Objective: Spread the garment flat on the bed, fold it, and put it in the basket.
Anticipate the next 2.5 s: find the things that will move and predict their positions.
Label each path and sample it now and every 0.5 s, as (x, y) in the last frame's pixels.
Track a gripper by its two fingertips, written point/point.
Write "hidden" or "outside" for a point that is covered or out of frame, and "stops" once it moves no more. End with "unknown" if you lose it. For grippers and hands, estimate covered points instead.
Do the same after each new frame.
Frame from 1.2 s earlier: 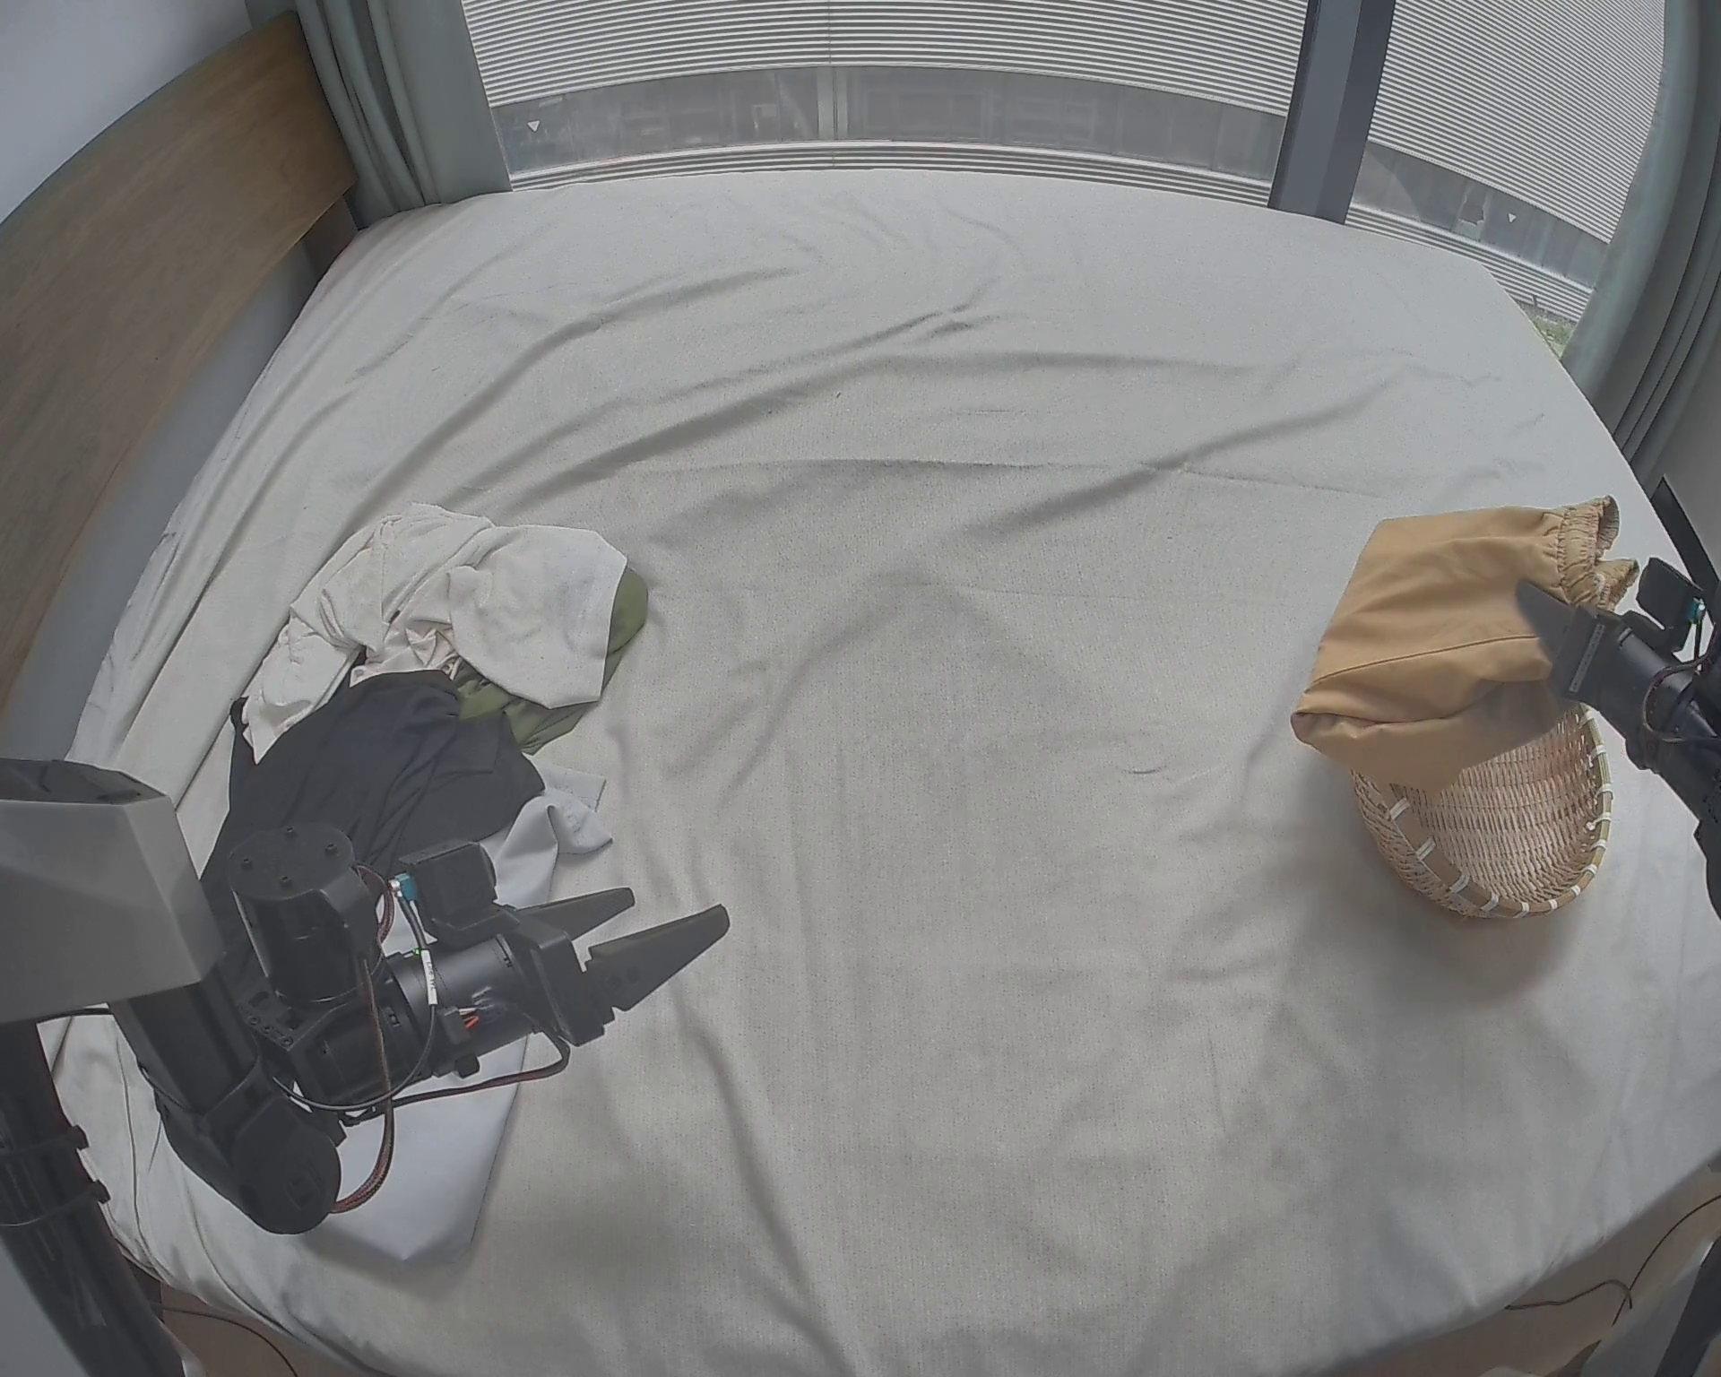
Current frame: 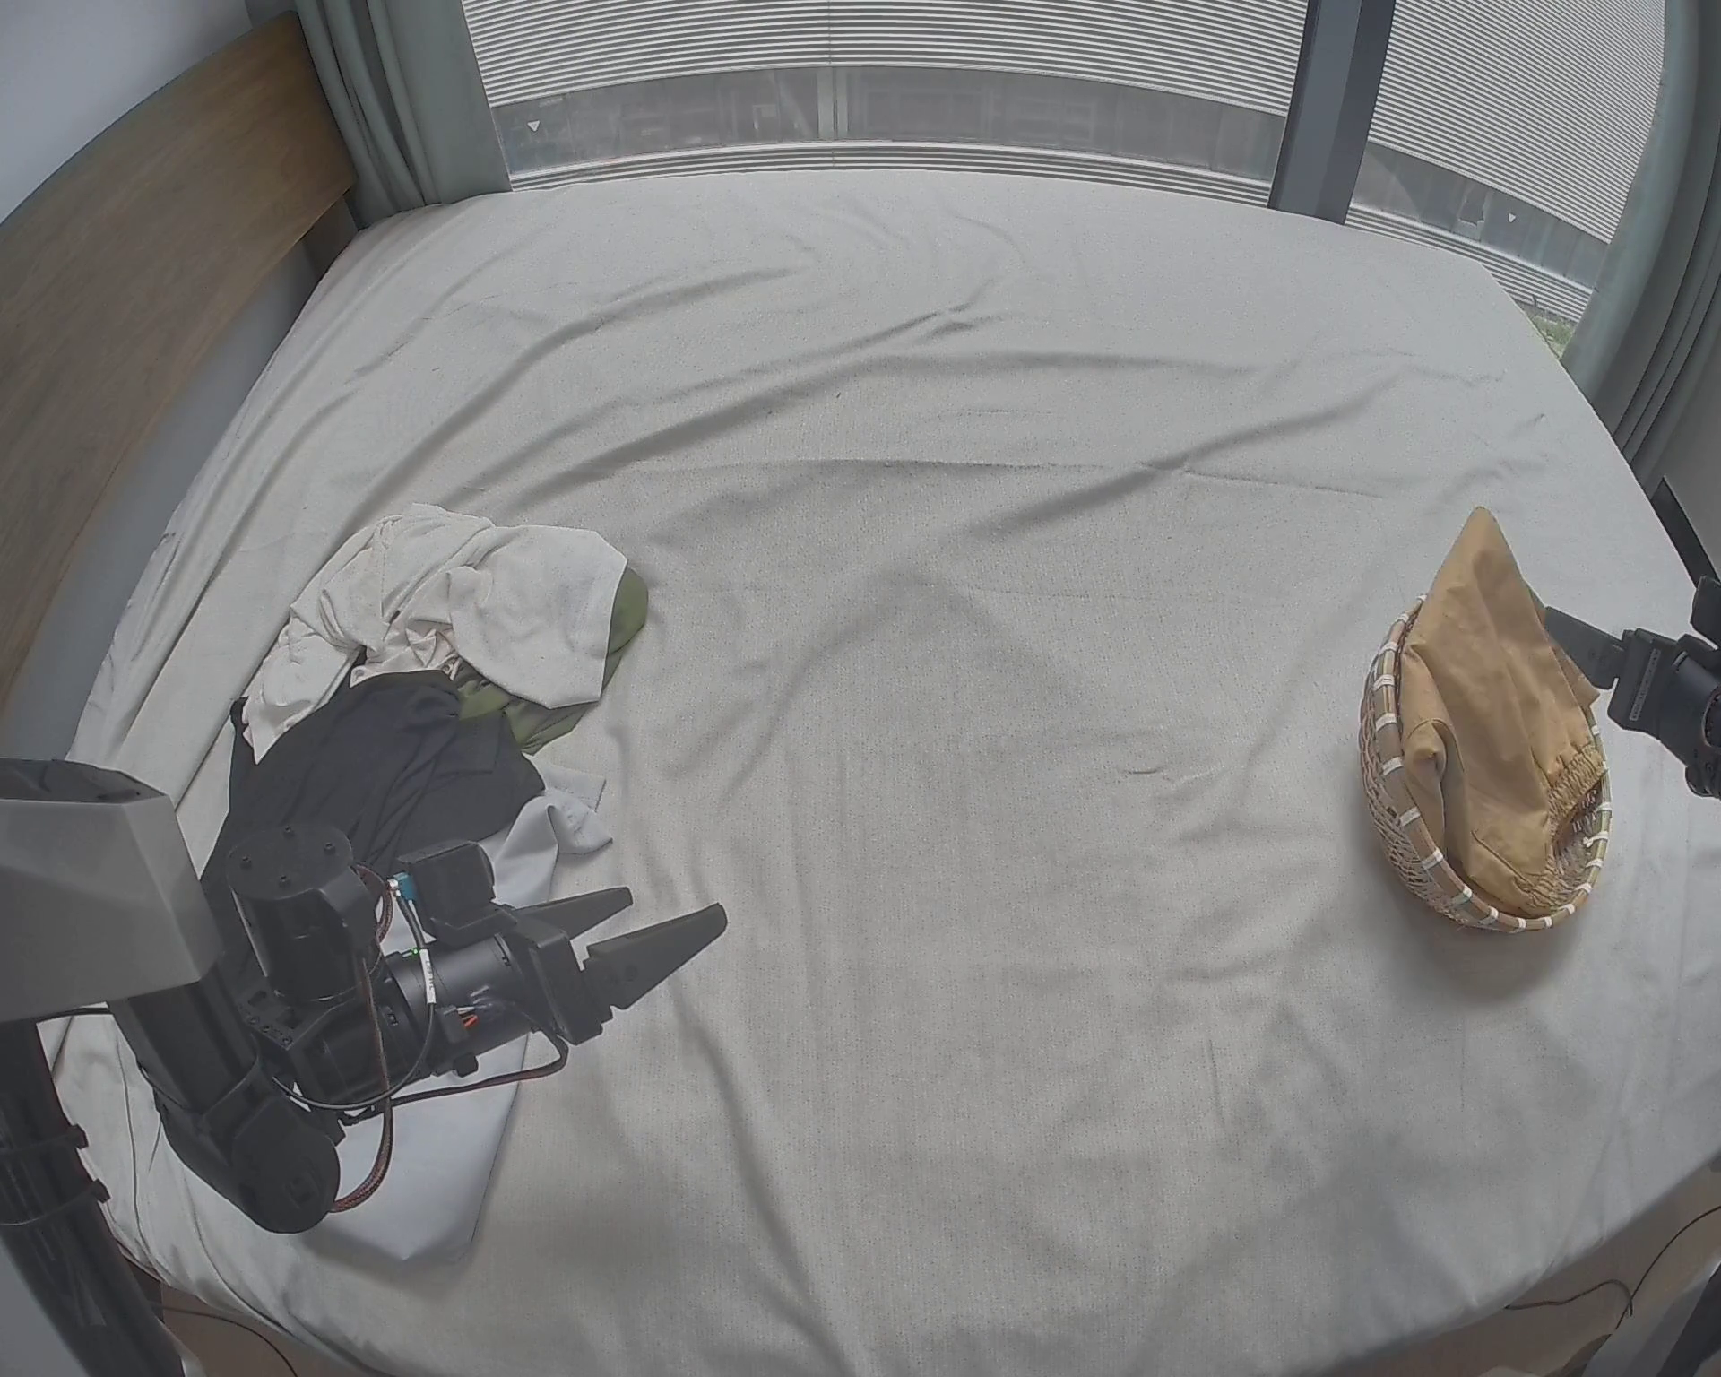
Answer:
robot's left gripper: (627, 893)/(718, 916) (582, 793)/(652, 799) (354, 835)/(370, 884) (217, 1092)/(282, 1191) (137, 1157)/(234, 1251) (65, 1145)/(179, 1197)
robot's right gripper: (1550, 605)/(1627, 627) (1436, 628)/(1513, 614) (1538, 721)/(1598, 672) (1614, 1086)/(1679, 997) (1629, 1135)/(1714, 1085) (1626, 1145)/(1714, 1085)

